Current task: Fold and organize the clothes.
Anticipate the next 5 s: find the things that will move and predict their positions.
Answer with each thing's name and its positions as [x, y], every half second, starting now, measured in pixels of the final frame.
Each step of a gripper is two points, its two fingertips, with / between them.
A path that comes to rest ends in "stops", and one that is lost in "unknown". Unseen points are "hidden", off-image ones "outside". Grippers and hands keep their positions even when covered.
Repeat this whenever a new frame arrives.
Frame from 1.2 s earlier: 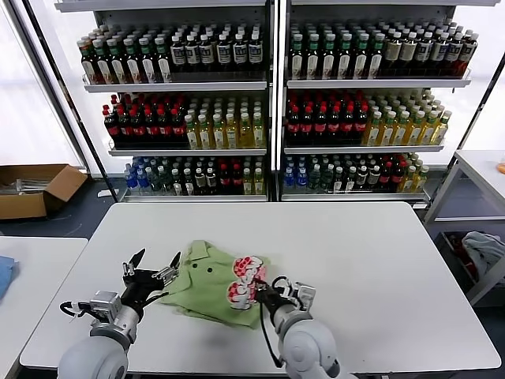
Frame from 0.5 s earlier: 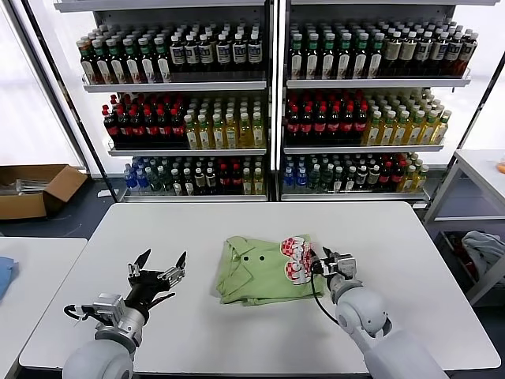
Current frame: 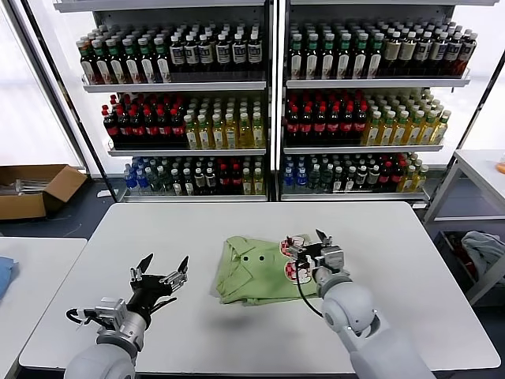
robot's left gripper: [154, 255]/[187, 257] [150, 262]/[184, 263] [152, 264]/[185, 266] [155, 267]/[188, 268] [160, 270]/[193, 271] [163, 275]/[195, 277] [163, 277]/[196, 279] [162, 269]/[195, 269] [162, 262]/[195, 262] [159, 263]/[193, 263] [158, 263]/[191, 262]
robot's right gripper: [319, 232]/[291, 238] [287, 240]/[260, 246] [291, 253]/[263, 257] [294, 258]/[266, 261] [304, 251]/[276, 251] [307, 247]/[281, 243] [310, 250]/[286, 244] [327, 234]/[298, 233] [372, 249]/[339, 251] [373, 260]/[340, 264] [369, 263]/[337, 267]

